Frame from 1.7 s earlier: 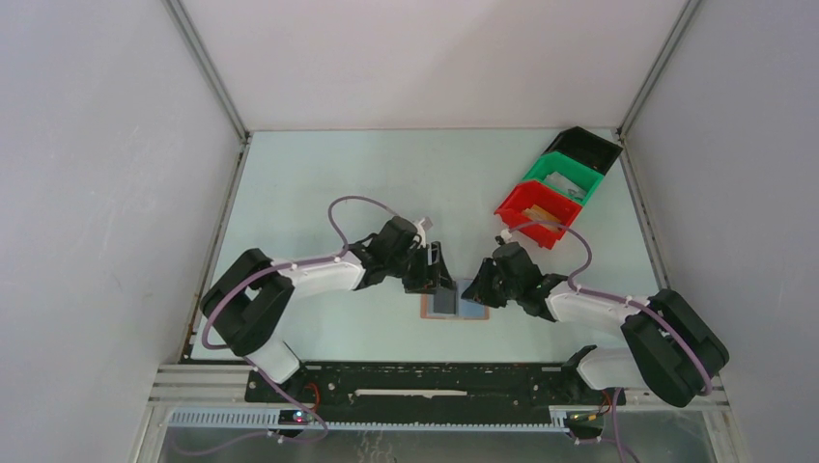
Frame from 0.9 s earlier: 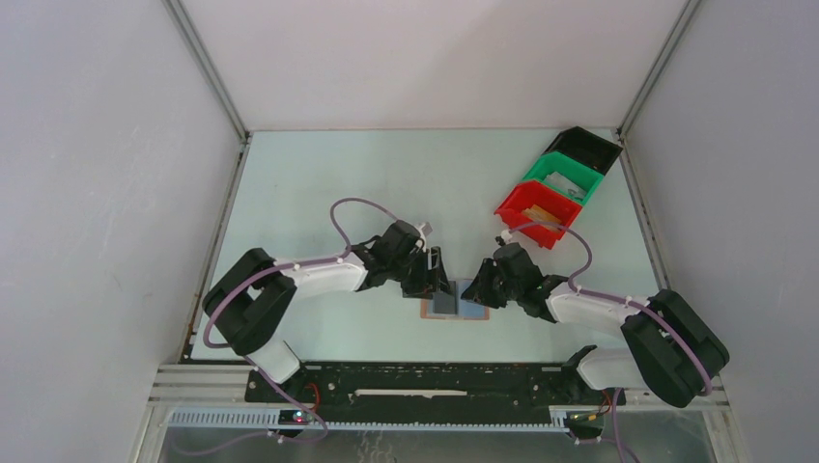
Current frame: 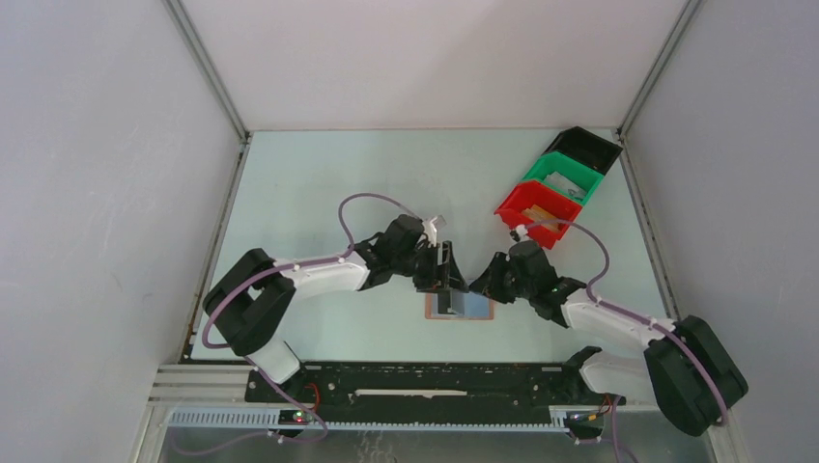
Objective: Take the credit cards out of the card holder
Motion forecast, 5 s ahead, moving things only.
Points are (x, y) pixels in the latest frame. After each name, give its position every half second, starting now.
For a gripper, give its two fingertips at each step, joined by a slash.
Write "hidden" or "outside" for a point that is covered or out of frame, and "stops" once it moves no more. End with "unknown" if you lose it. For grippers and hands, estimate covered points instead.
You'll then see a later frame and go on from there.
black credit card: (452, 298) (466, 299) (472, 299) (472, 299) (471, 299) (469, 299) (468, 298) (468, 298) (467, 298) (463, 298) (458, 297)
robot's left gripper: (452, 292)/(468, 290) (472, 295)/(487, 293) (467, 289)/(485, 287) (465, 295)/(484, 292) (460, 300)/(477, 295) (460, 301)/(473, 297) (458, 299)/(474, 293) (452, 294)/(471, 289) (454, 293)/(474, 288) (456, 293)/(468, 290) (457, 293)/(457, 293)
robot's right gripper: (471, 287)/(476, 289) (503, 279)/(507, 282) (492, 294)/(495, 296) (483, 297)/(486, 298) (479, 293)/(482, 294) stops

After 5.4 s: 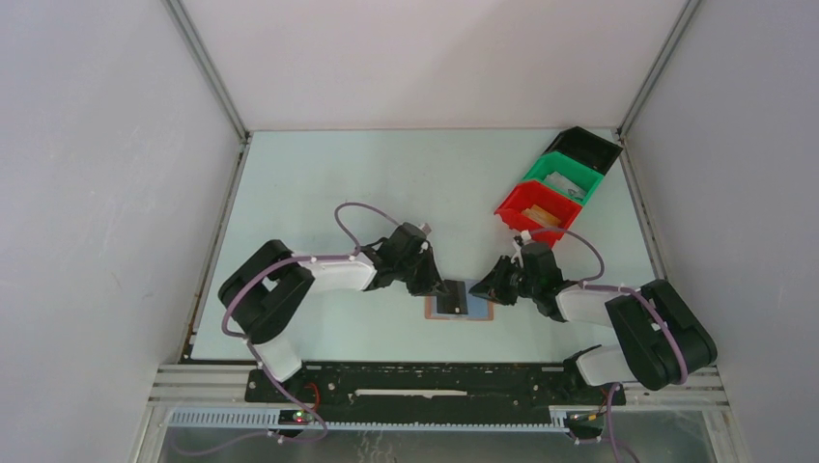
black credit card: (454, 297) (448, 294) (450, 290) (456, 280) (463, 273) (510, 229) hidden hidden hidden hidden hidden
robot's left gripper: (447, 291)/(447, 291) (438, 287)/(438, 287) (442, 284)/(442, 284) (449, 272)/(449, 272) (451, 269)/(451, 269) (426, 262)/(436, 260) (408, 259)/(419, 258) (402, 260)/(413, 260) (400, 253)/(412, 251) stops
robot's right gripper: (472, 291)/(474, 292) (475, 291)/(481, 294) (467, 281)/(476, 288) (464, 278)/(466, 281) (465, 277)/(465, 277) (516, 226)/(516, 226) (578, 170)/(578, 170) (579, 159)/(579, 159) (583, 149)/(583, 149) (586, 150)/(586, 150) (588, 139)/(583, 150)

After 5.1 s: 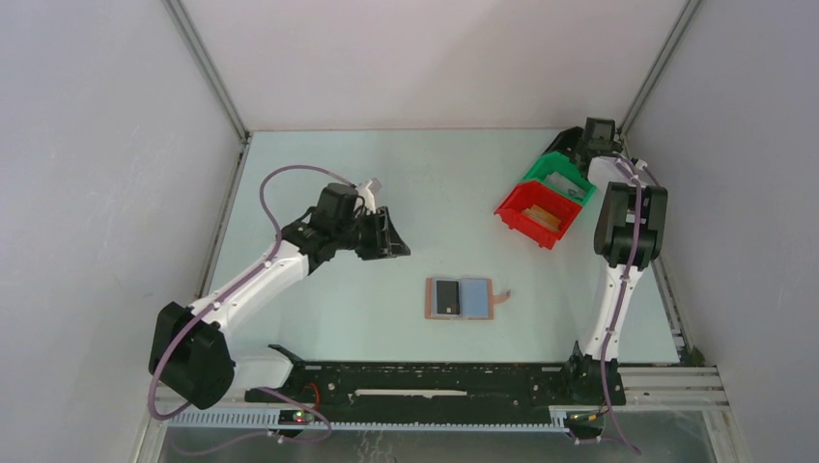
robot's left gripper: (398, 253)/(409, 251) (393, 246)/(404, 245) (398, 259)/(409, 257) (429, 289)/(439, 288) (429, 296)/(438, 295) (436, 294)/(443, 293) (438, 291)/(444, 291) stops
robot's right gripper: (588, 139)/(582, 151) (599, 128)/(590, 149) (533, 156)/(543, 174) (481, 286)/(488, 290) (468, 282)/(471, 284) (467, 287)/(470, 288) stops

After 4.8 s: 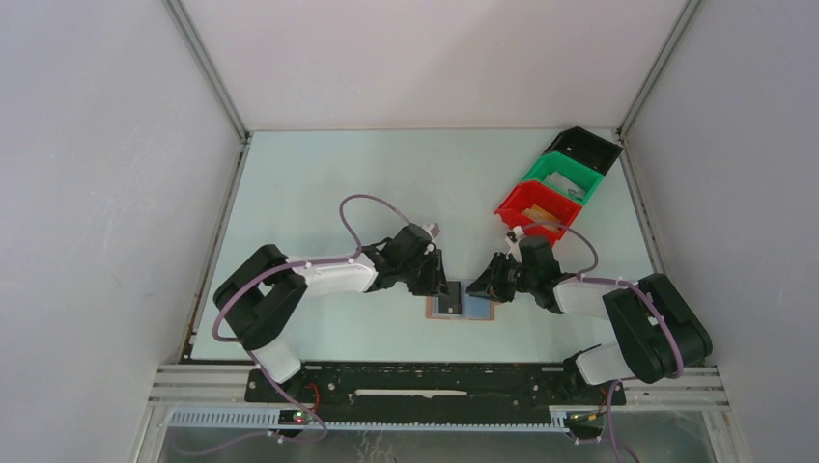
black credit card: (450, 298) (450, 298) (450, 298) (450, 298) (450, 298) (452, 298) (455, 298) (458, 298) (459, 298) (464, 299) (467, 299)

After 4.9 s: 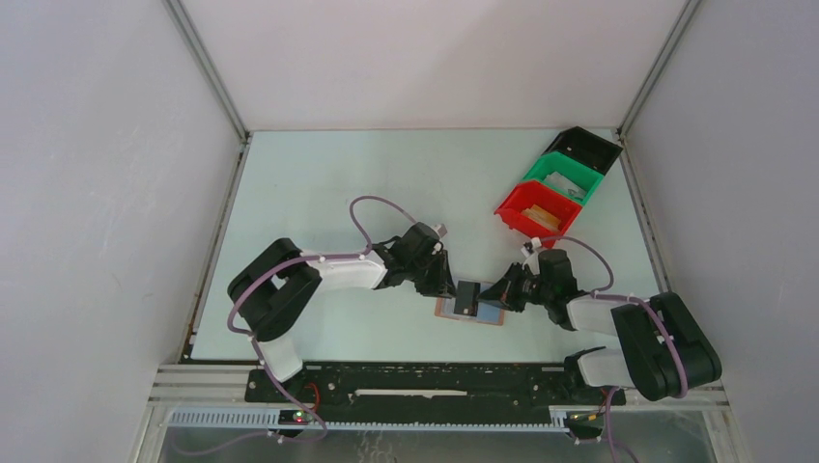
black credit card: (467, 299) (468, 300) (469, 300) (471, 301) (471, 301) (473, 299) (489, 283) (514, 236) (571, 169) hidden hidden
robot's left gripper: (452, 295)/(456, 295) (452, 295)/(457, 294) (454, 294)/(462, 294) (460, 299)/(467, 299) (460, 298)/(467, 298) (460, 298)/(467, 298) (459, 297)/(466, 297) (445, 280)/(458, 281) (431, 272)/(447, 274) (424, 272)/(439, 275) (413, 261)/(431, 264)
robot's right gripper: (478, 296)/(478, 296) (483, 299)/(485, 302) (483, 298)/(487, 302) (483, 298)/(486, 302) (479, 297)/(482, 301) (478, 299)/(478, 299) (494, 295)/(494, 295) (522, 238)/(522, 238) (581, 169)/(581, 169) (597, 146)/(597, 146) (584, 159)/(584, 159)

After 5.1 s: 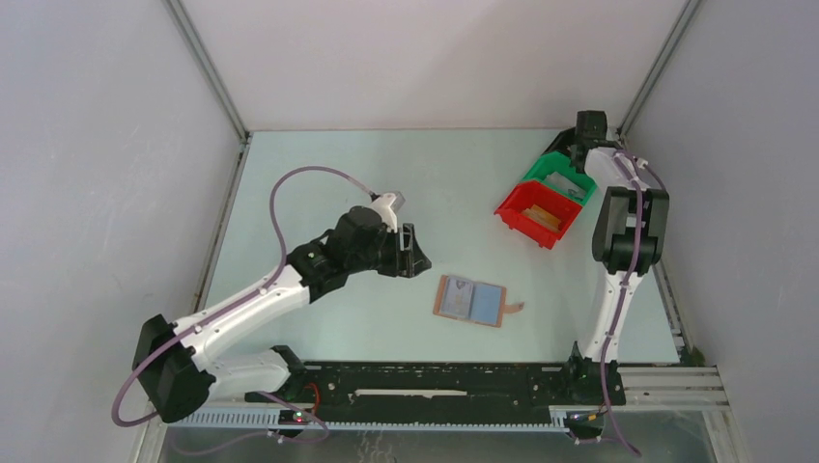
robot's left gripper: (411, 260)/(429, 263) (405, 266)/(424, 267) (407, 272)/(427, 274) (415, 275)/(434, 276) (434, 294)/(450, 294) (443, 297)/(458, 297) (448, 297)/(463, 298) (453, 298)/(468, 298) (463, 298)/(477, 299) (470, 294)/(484, 294) (456, 295)/(472, 295)
robot's right gripper: (584, 154)/(584, 154) (590, 154)/(587, 160) (595, 142)/(589, 158) (525, 199)/(534, 212) (490, 290)/(494, 293) (492, 298)/(494, 300) (492, 301)/(494, 302) (490, 300)/(492, 301) (489, 300)/(491, 301) (493, 302)/(495, 303) (505, 306)/(508, 308)

